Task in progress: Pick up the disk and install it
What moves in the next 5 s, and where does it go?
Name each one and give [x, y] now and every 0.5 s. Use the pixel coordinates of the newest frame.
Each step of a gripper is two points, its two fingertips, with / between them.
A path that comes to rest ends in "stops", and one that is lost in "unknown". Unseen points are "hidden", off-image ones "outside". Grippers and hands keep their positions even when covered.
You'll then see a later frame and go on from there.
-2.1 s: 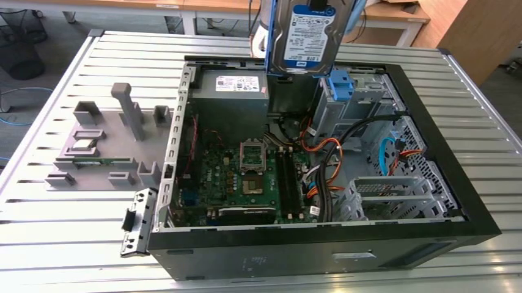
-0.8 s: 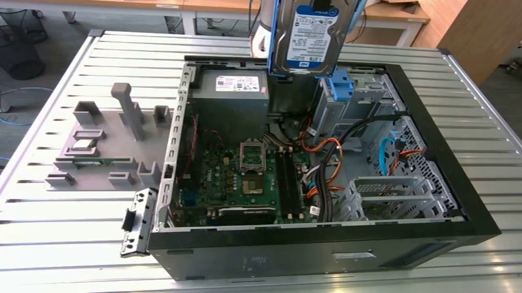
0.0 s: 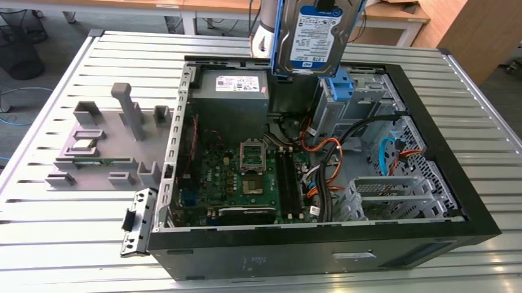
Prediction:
hard disk in blue caddy: [316, 28] [318, 30] [320, 31] [322, 33] [324, 35] [325, 37] stops
gripper: [318, 2]/[321, 11] [321, 2]/[324, 11] [322, 4]/[325, 13] [324, 7]/[327, 16] [325, 9]/[328, 19] [326, 11]/[329, 20] stops

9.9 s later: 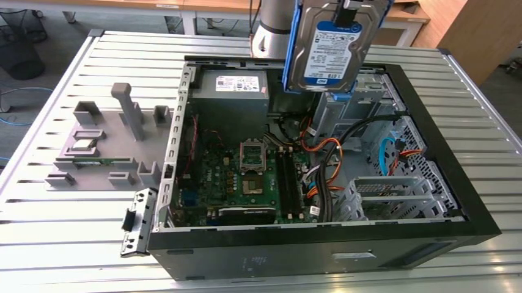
hard disk in blue caddy: [334, 42] [336, 44] [337, 46] [338, 49] [339, 51] [340, 53] stops
gripper: [336, 16]/[340, 26] [337, 18]/[341, 28] [338, 20]/[342, 30] [339, 23]/[344, 34] [340, 26]/[345, 36] [341, 27]/[346, 38] stops

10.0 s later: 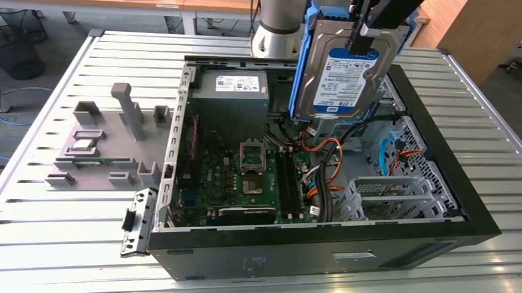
hard disk in blue caddy: [349, 66] [351, 70] [353, 74] [354, 79] [356, 83] [359, 88] [361, 93] [365, 96] [369, 98] [377, 99] [385, 100]
gripper: [350, 41]/[355, 53] [351, 44]/[357, 57] [353, 49]/[359, 61] [355, 53]/[361, 66] [357, 58]/[364, 72] [359, 63]/[366, 77] [362, 68]/[368, 82] [364, 71]/[371, 86] [369, 73]/[376, 88] [378, 74]/[386, 89] [389, 75]/[397, 90]

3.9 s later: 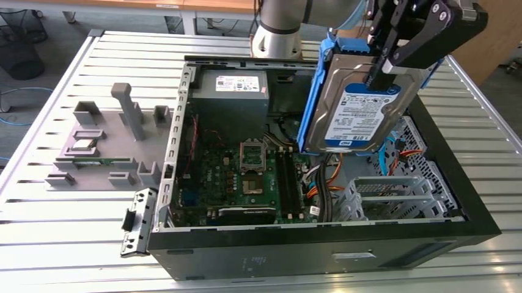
hard disk in blue caddy: [368, 98] [376, 99] [384, 100] [392, 100] [400, 101] [405, 102] [410, 102] [414, 103] [418, 103] [423, 106] [428, 112]
gripper: [368, 72]/[375, 87] [376, 74]/[384, 89] [387, 75]/[395, 90] [396, 76]/[405, 91] [404, 76]/[414, 91] [412, 76]/[422, 91] [416, 76]/[426, 91] [417, 77]/[427, 92] [423, 77]/[434, 92] [431, 80]/[442, 95] [436, 85]/[448, 101]

